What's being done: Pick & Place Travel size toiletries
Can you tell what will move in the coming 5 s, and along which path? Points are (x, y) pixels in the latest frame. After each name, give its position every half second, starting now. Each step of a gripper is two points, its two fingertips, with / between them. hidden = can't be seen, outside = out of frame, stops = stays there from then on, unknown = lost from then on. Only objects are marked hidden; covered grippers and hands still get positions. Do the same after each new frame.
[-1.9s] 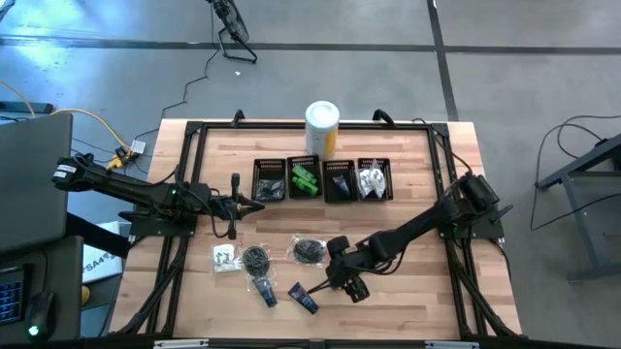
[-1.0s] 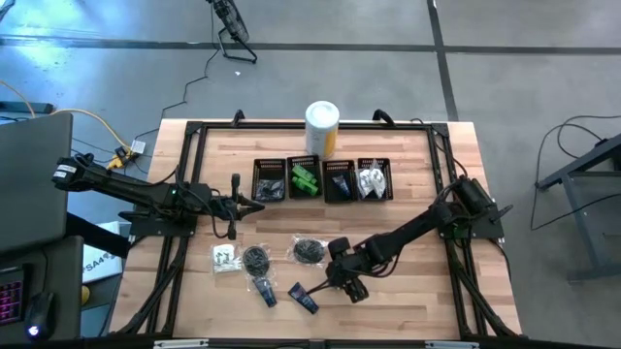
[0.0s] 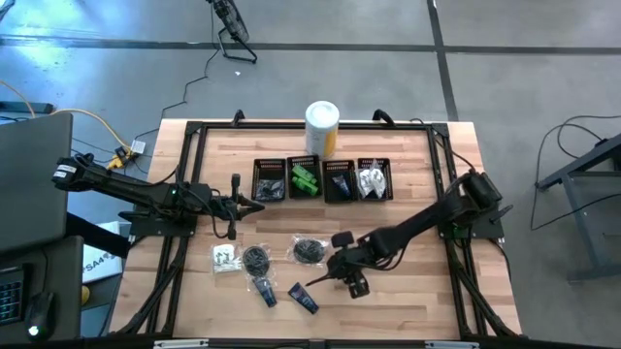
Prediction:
robot's left gripper: (265, 208)/(265, 208) (265, 208)/(264, 208) (265, 208)/(264, 208) (264, 200)/(264, 201) (266, 192)/(266, 192) (264, 179)/(264, 180) stops
robot's right gripper: (338, 277)/(336, 269) (329, 255)/(327, 248) (324, 206)/(325, 199) (324, 176)/(328, 170) (326, 160)/(330, 154) (321, 168)/(326, 164) (332, 175)/(337, 172) (333, 180)/(338, 176) (333, 181)/(340, 176) (332, 177)/(339, 170) (331, 174)/(337, 167)

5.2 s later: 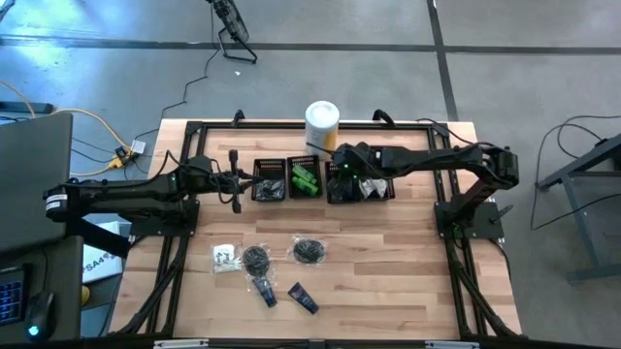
robot's right gripper: (333, 174)/(337, 168) (334, 175)/(335, 175) (334, 183)/(334, 183) (347, 183)/(347, 183) (344, 193)/(344, 193) (333, 212)/(333, 212) (321, 238)/(321, 238) (322, 253)/(322, 253) (322, 260)/(321, 254) (317, 271)/(312, 256) (316, 266)/(312, 251)

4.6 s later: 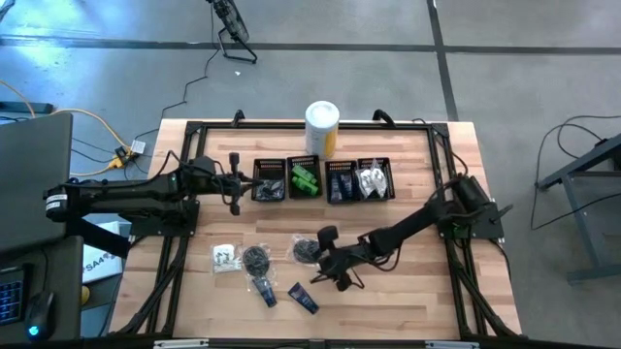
clear bag of black hair ties: (308, 251) (307, 250) (307, 249) (307, 248) (307, 248) (307, 248) (306, 246) (307, 245) (314, 235) (318, 226) (316, 222)
robot's right gripper: (317, 271)/(312, 256) (316, 265)/(312, 250) (315, 262)/(311, 248) (322, 256)/(319, 242) (328, 243)/(324, 229) (324, 245)/(321, 236) (322, 240)/(322, 240) (320, 240)/(320, 240) (321, 230)/(321, 230) (321, 220)/(321, 220) (321, 219)/(321, 219)

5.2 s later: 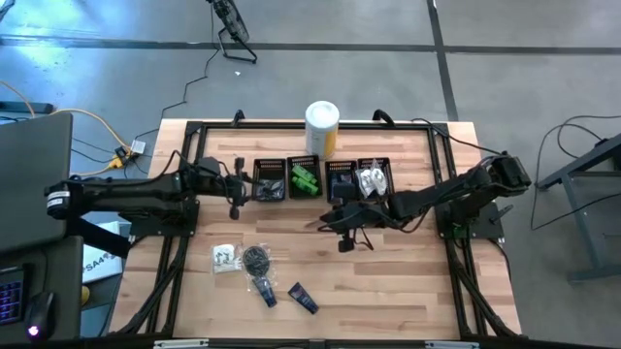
clear bag of black hair ties: (315, 221) (310, 221) (310, 221) (310, 221) (310, 221) (310, 221) (310, 221) (309, 221) (309, 221) (308, 216) (303, 208)
robot's left gripper: (266, 187)/(265, 197) (277, 196)/(274, 209) (283, 204)/(281, 216) (296, 214)/(294, 225) (312, 219)/(310, 230) (315, 221)/(313, 232) (314, 225)/(314, 228) (314, 226)/(314, 228) (314, 227)/(314, 228) (314, 228)/(314, 230) (314, 214)/(314, 216)
robot's right gripper: (320, 218)/(320, 218) (315, 216)/(315, 216) (315, 215)/(315, 214) (315, 214)/(315, 214) (315, 215)/(315, 215) (315, 215)/(315, 215) (315, 215)/(315, 215) (314, 216)/(314, 216) (313, 216)/(313, 216) (313, 223)/(313, 212) (330, 214)/(331, 204)

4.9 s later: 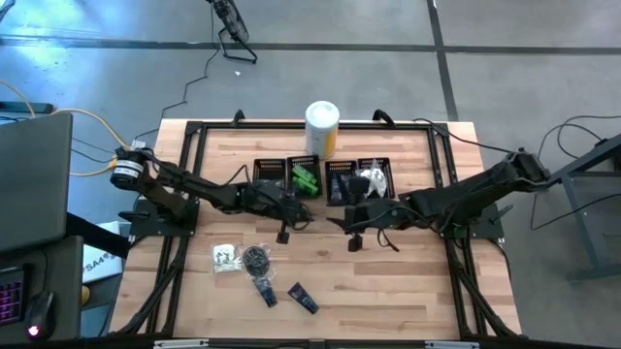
clear bag of black hair ties: (307, 211) (289, 195) (279, 187) (276, 185) (276, 184) (276, 181) stops
robot's left gripper: (315, 219)/(315, 221) (292, 184)/(292, 186) (276, 177)/(277, 178) (267, 180)/(268, 181) (271, 179)/(272, 181) (272, 173)/(275, 181) (285, 182)/(285, 183) (288, 184)/(288, 185) (297, 200)/(297, 201) (292, 231)/(292, 232) (270, 240)/(270, 240)

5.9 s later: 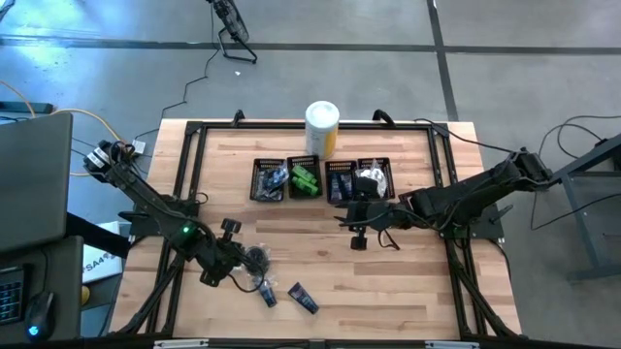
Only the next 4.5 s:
small white packet: (225, 258) (225, 258) (225, 258) (225, 258) (225, 258) hidden hidden (232, 258) (241, 250) (256, 236)
robot's left gripper: (238, 256)/(238, 256) (240, 252)/(237, 261) (237, 250)/(231, 268) (239, 250)/(232, 268) (234, 258)/(226, 275) (237, 261)/(230, 278) (238, 269)/(233, 279) (234, 274)/(233, 277) (238, 260)/(236, 263) (271, 243)/(268, 246)

